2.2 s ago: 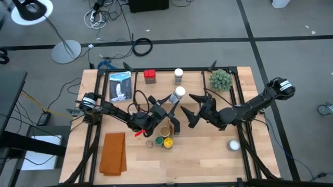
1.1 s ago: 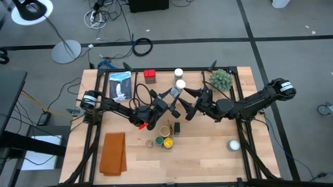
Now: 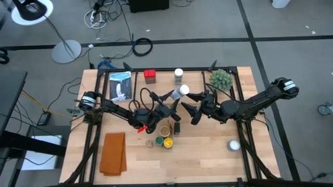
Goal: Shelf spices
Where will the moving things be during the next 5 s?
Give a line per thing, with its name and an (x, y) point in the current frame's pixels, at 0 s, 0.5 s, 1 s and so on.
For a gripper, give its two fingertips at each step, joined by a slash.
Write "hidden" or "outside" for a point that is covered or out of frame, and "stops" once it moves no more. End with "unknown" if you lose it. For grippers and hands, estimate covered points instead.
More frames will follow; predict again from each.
white-capped spice bottle: (180, 92) (181, 91) (182, 90) (183, 92) (184, 93) (184, 95) (185, 97) (186, 98) (186, 100) (190, 98) (182, 93)
robot's left gripper: (175, 93)/(180, 99) (177, 93)/(182, 99) (178, 93)/(184, 99) (178, 93)/(184, 99) (177, 92)/(183, 97) (180, 95)/(185, 101) (180, 97)/(186, 103) (180, 96)/(186, 103) (176, 93)/(185, 103) (167, 102)/(177, 111) (164, 102)/(171, 114)
robot's right gripper: (182, 102)/(186, 93) (181, 102)/(186, 94) (182, 98)/(187, 91) (184, 101)/(188, 93) (187, 101)/(191, 95) (185, 102)/(188, 95) (184, 99)/(187, 93) (184, 100)/(187, 94) (185, 101)/(187, 95) (187, 99)/(191, 94) (177, 93)/(183, 89)

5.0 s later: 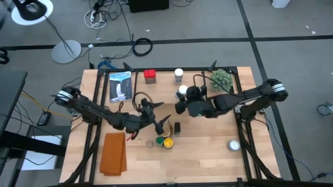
white-capped spice bottle: (182, 93) (179, 87) stops
robot's left gripper: (164, 102)/(171, 114) (166, 111)/(169, 124) (165, 111)/(168, 124) (165, 111)/(168, 124) (165, 111)/(168, 124) (166, 110)/(169, 123) (170, 103)/(173, 113) (171, 94)/(173, 100) (176, 94)/(178, 101) (174, 91)/(176, 97) (172, 86)/(175, 92)
robot's right gripper: (177, 93)/(183, 89) (174, 87)/(181, 84) (173, 88)/(180, 84) (172, 89)/(179, 85) (175, 85)/(182, 80) (188, 90)/(194, 85) (204, 104)/(210, 99) (209, 110)/(213, 106) (209, 111)/(213, 108) stops

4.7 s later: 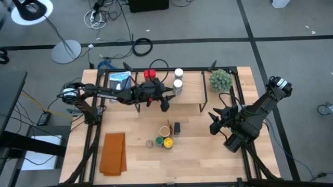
robot's left gripper: (173, 89)/(175, 95) (171, 85)/(174, 90) (169, 81)/(173, 86) (169, 79)/(173, 84) (169, 77)/(174, 82) (170, 76)/(174, 81) (170, 77)/(175, 82) (170, 75)/(174, 80) (173, 77)/(177, 83) (162, 79)/(167, 86) (146, 95)/(150, 102)
robot's right gripper: (209, 113)/(213, 109) (209, 113)/(213, 109) (209, 113)/(213, 109) (209, 113)/(213, 109) (209, 113)/(213, 109) (209, 113)/(213, 109) (209, 113)/(213, 109) (209, 113)/(213, 109) (208, 116)/(211, 112) (206, 117)/(210, 113) (195, 111)/(198, 107)

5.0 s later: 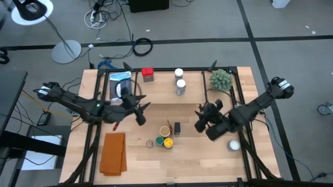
robot's left gripper: (146, 95)/(150, 102) (137, 105)/(140, 111) (136, 105)/(139, 111) (136, 105)/(139, 111) (137, 106)/(139, 112) (137, 106)/(140, 112) (139, 110)/(140, 117) stops
robot's right gripper: (195, 111)/(198, 107) (188, 91)/(188, 91) (185, 89)/(185, 89) (188, 92)/(188, 92) (192, 116)/(192, 116) (189, 132)/(189, 132) (176, 133)/(176, 133) (180, 131)/(180, 131) (179, 135)/(179, 135) (182, 131)/(182, 131) (179, 131)/(179, 131)

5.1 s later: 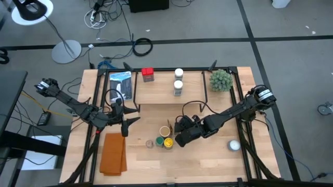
tan-lidded spice jar: (165, 132) (165, 132) (165, 132) (165, 132) hidden hidden hidden hidden hidden hidden (183, 130)
robot's right gripper: (180, 130)/(180, 130) (180, 133)/(180, 133) (176, 134)/(176, 134) (165, 127)/(165, 127) (161, 130)/(160, 125) (168, 136)/(160, 125) (169, 137)/(160, 128) (167, 137)/(161, 129) (160, 131)/(158, 120) (175, 127)/(176, 116) (187, 138)/(191, 127)

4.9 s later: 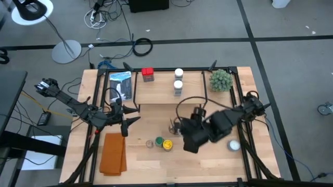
tan-lidded spice jar: (183, 130) hidden (200, 133) hidden hidden (202, 135) stops
robot's right gripper: (184, 135)/(187, 123) (201, 146)/(207, 137) (203, 134)/(209, 128) (199, 136)/(205, 129) (199, 137)/(205, 128) (200, 135)/(206, 127) (205, 133)/(209, 123) (202, 139)/(201, 128) (202, 138)/(199, 127) (202, 139)/(200, 127) (198, 139)/(197, 127)

